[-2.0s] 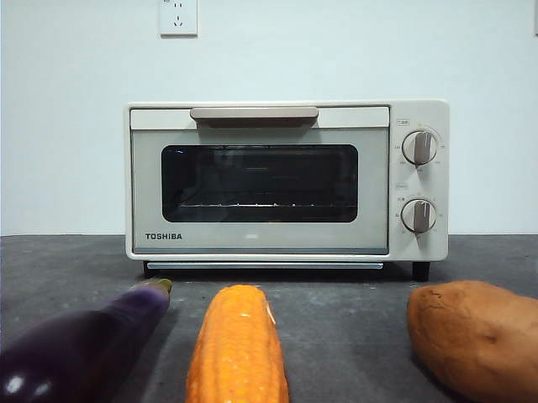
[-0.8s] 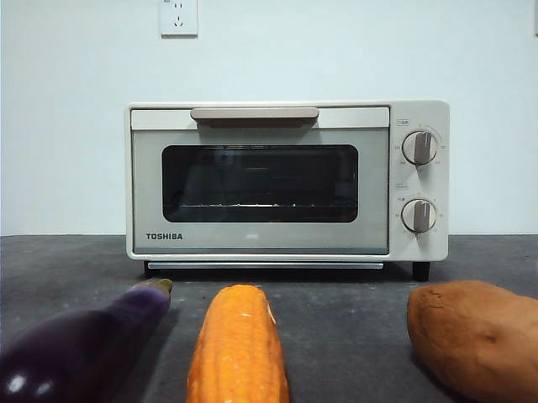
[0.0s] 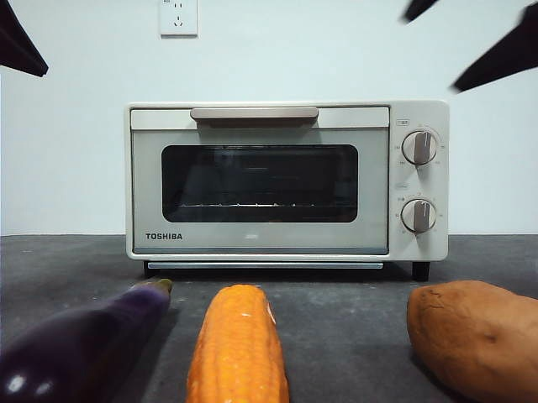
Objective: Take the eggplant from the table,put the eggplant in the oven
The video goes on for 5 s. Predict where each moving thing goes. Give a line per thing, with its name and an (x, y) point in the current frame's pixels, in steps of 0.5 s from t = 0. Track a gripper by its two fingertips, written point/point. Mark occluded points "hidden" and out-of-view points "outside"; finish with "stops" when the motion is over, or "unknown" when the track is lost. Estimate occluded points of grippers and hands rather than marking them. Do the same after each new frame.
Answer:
purple eggplant: (81, 351) (81, 351) (78, 351) (93, 310) (181, 128) hidden hidden hidden hidden hidden (285, 134)
orange corn cob: (238, 350) (238, 350) (238, 350) (255, 350) (250, 350) stops
oven door with glass window: (261, 181) (261, 181) (261, 181) (261, 181) (261, 181) (261, 181) (260, 181) (257, 186) (251, 259) (250, 274) (250, 274)
left gripper: (42, 76)/(47, 69) (39, 77)/(45, 70) (11, 88)/(15, 81) (5, 90)/(9, 83) (20, 73)/(25, 67) (119, 65)/(124, 59) (231, 86)/(236, 82) (240, 132)/(246, 130) (231, 149)/(240, 147) (150, 135)/(157, 132) outside
right gripper: (405, 20)/(454, 89) (152, 121)/(238, 173) (63, 298)/(167, 317) (31, 306)/(128, 300) (84, 171)/(150, 151) outside outside outside outside outside (245, 154)/(258, 139)

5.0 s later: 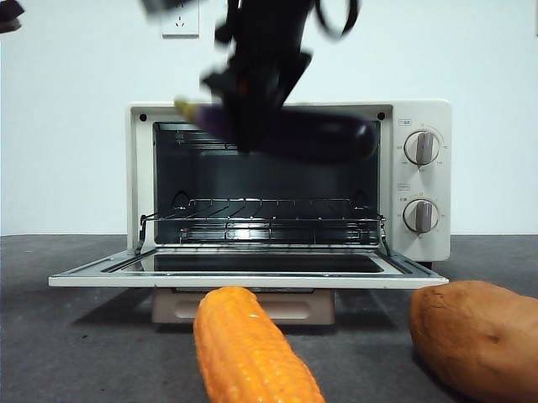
purple eggplant: (284, 132) (298, 188) (297, 190) (293, 192) (293, 192) (293, 192) (293, 191) (294, 186) (291, 177) (289, 183) (288, 184)
oven door with glass window: (250, 274) (250, 274) (250, 274) (250, 274) (250, 274) (250, 274) (251, 271) (253, 246) (259, 190) (260, 181) (261, 181)
left gripper: outside (0, 139)/(4, 133) (2, 146)/(7, 140) (17, 190)/(23, 183) (41, 267)/(49, 261) (55, 309)/(63, 302) (83, 317)/(91, 308) (98, 273)/(105, 265) (122, 175)/(125, 168) (120, 95)/(124, 90) outside
right gripper: (245, 152)/(257, 137) (260, 202)/(269, 188) (257, 203)/(268, 186) (255, 156)/(271, 139) (255, 50)/(277, 39) outside outside outside outside (460, 4)/(467, 6) (489, 87)/(496, 90)

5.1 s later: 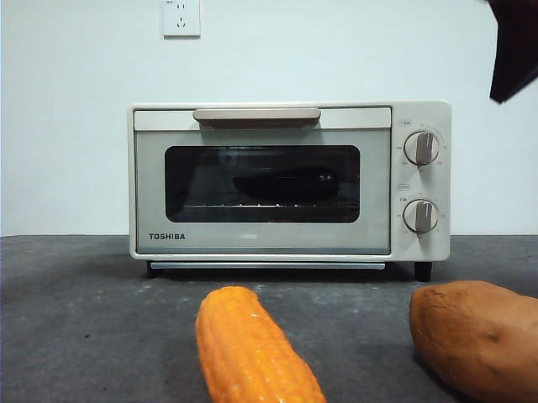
right gripper: (493, 99)/(500, 102) (508, 126)/(514, 133) (514, 136)/(519, 144) (514, 135)/(519, 143) (514, 134)/(519, 143) (514, 134)/(519, 143) (514, 134)/(519, 142) (514, 134)/(519, 142) outside outside outside

